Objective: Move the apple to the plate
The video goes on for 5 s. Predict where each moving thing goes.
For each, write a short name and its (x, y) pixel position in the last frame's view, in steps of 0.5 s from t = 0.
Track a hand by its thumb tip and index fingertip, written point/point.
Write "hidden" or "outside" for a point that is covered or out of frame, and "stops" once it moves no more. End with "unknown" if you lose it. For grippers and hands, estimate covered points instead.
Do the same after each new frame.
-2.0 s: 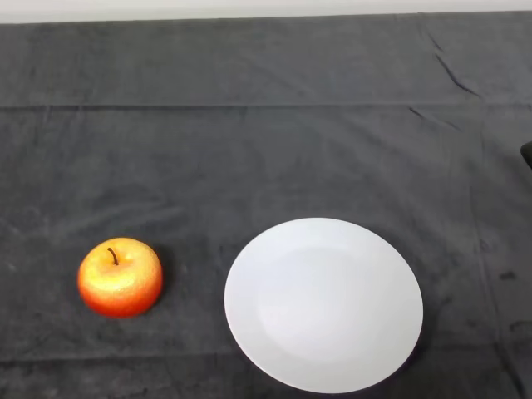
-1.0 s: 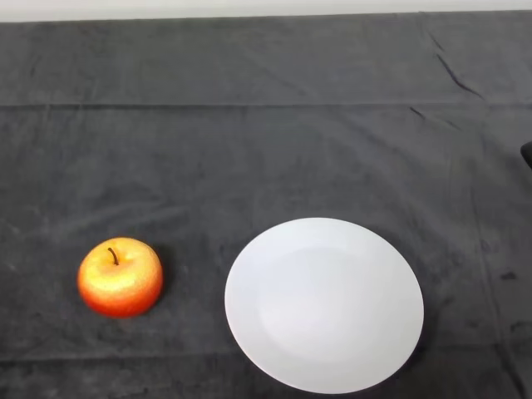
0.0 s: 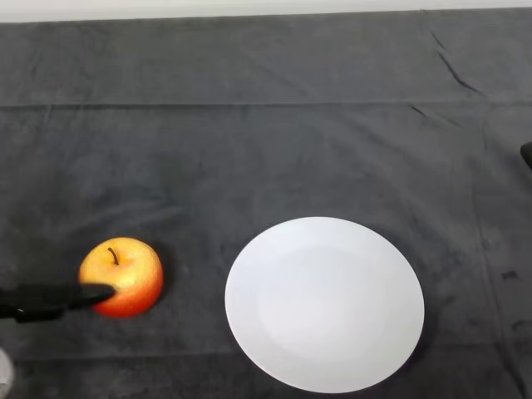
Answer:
red-yellow apple: (121, 278) (123, 276) (127, 274) (141, 274) (131, 269) (176, 228) (219, 226) (268, 243) (318, 259) (337, 268) (327, 273)
left robot hand: (114, 291)/(0, 145) (175, 314)/(55, 162) (200, 324)/(101, 160) (197, 286)/(180, 215) (185, 282)/(175, 232) (230, 252)/(228, 195) (277, 251)/(275, 196) (325, 272)/(329, 218) (371, 293)/(380, 240) (387, 308)/(396, 242) (372, 347)/(350, 162)

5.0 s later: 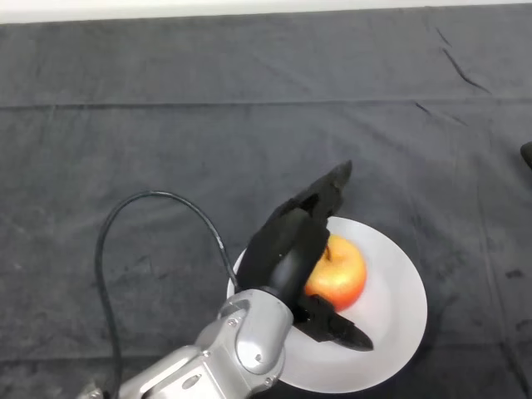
left robot hand: (372, 347)/(350, 162) (297, 263)/(250, 71) (178, 234)/(51, 40) (57, 214)/(0, 42) outside outside outside outside outside outside outside

